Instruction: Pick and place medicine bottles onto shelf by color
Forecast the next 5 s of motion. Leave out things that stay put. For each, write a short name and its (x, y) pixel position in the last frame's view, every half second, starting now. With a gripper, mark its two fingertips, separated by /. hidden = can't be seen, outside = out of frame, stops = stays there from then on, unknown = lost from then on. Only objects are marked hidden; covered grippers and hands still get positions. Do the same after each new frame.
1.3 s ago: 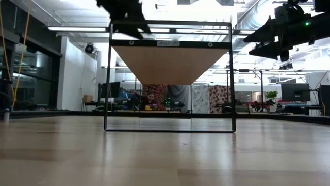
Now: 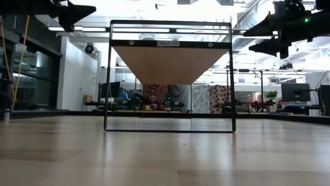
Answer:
robot's left gripper: (96, 7)/outside (96, 12)/outside (96, 12)/outside (96, 12)/outside (96, 12)/outside (96, 11)/outside (96, 12)/outside (96, 12)/outside (96, 13)/outside (88, 17)/(86, 12) (85, 39)/(85, 39)
robot's right gripper: (243, 36)/(248, 49) (243, 35)/(248, 48) (243, 35)/(247, 48) (244, 35)/(247, 48) (247, 40)/(248, 40) (256, 37)/(256, 37) (254, 40)/(254, 40) (256, 47)/(256, 47) stops

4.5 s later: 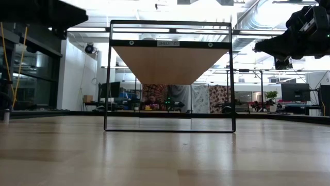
robot's left gripper: (88, 17)/(86, 12) (85, 39)/(85, 39) (82, 41)/(82, 41) (82, 41)/(82, 41) (77, 34)/(77, 34) (68, 26)/(67, 26) stops

